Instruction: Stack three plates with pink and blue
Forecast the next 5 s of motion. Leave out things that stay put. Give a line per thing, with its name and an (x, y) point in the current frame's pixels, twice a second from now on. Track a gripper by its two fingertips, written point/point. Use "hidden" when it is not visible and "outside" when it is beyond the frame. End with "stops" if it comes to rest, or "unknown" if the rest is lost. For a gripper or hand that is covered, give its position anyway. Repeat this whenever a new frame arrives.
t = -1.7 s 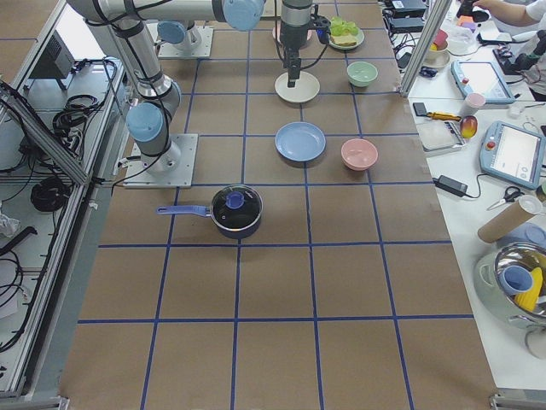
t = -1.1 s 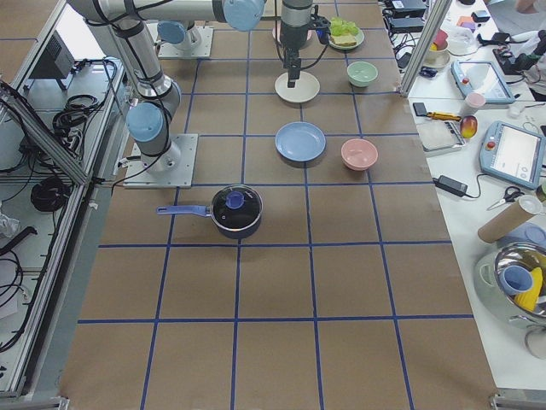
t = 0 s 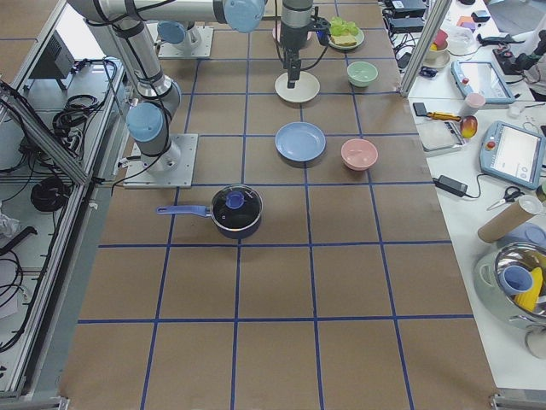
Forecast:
robot's left gripper: outside/(290, 5) (289, 7)/(286, 18) (283, 10)/(280, 22) (280, 14)/(276, 27) (280, 22)/(277, 35) (282, 29)/(279, 42) (283, 36)/(281, 49) (284, 38)/(282, 50) (285, 38)/(284, 49) (287, 40)/(285, 50) (287, 44)/(286, 48)

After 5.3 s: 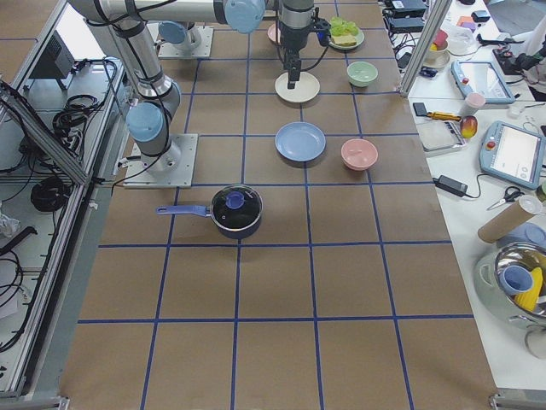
pink plate: (288, 32) (291, 32) (294, 31) (297, 30) (298, 39) (298, 49) (299, 60) (299, 68) (299, 76) (298, 82) (298, 83)
robot's left gripper: (288, 44)/(288, 45) (291, 39)/(291, 39) (295, 35)/(295, 36) (299, 40)/(299, 41) (295, 53)/(295, 54) (290, 63)/(289, 64) (286, 72)/(285, 73) (283, 80)/(282, 81) (283, 87)/(282, 88) (282, 92)/(281, 93) (284, 93)/(283, 94)
robot's right gripper: (287, 70)/(290, 88) (287, 70)/(291, 88) (287, 70)/(290, 88) (287, 70)/(290, 88) (287, 70)/(290, 89) (287, 71)/(290, 88) (287, 70)/(290, 88) (287, 70)/(290, 88) (287, 71)/(290, 89) (289, 75)/(292, 93) (295, 89)/(298, 109)

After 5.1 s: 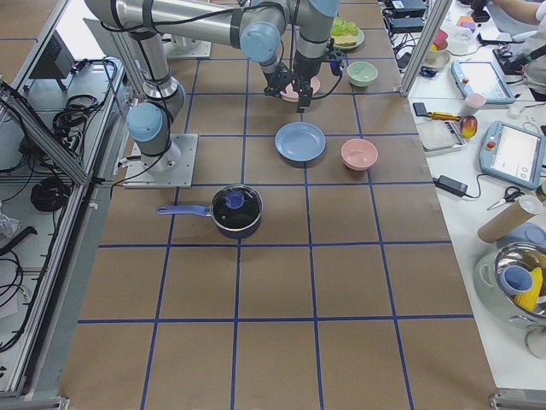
blue plate: (300, 141) (300, 141) (300, 141) (300, 141) (300, 141) (303, 141) (305, 126) (306, 104) (306, 90) (302, 87) (298, 85)
robot's left gripper: (285, 93)/(283, 94) (289, 84)/(281, 92) (294, 67)/(282, 79) (300, 40)/(287, 54) (303, 17)/(290, 32) outside/(289, 12) outside outside outside stops
robot's right gripper: (296, 91)/(299, 111) (301, 101)/(304, 121) (309, 123)/(312, 143) (306, 139)/(310, 156) (305, 150)/(307, 166) (306, 159)/(306, 163) (311, 151)/(311, 152) (314, 126)/(314, 127) (305, 95)/(305, 96) (296, 94)/(296, 95) (299, 86)/(300, 95)

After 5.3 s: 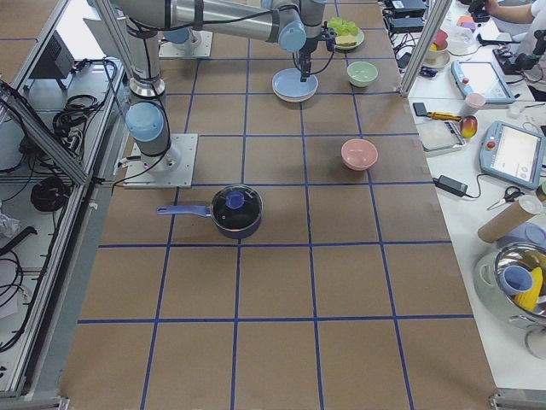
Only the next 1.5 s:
robot's right gripper: (302, 66)/(303, 82) (296, 56)/(297, 74) (289, 55)/(291, 71) (289, 54)/(291, 71)

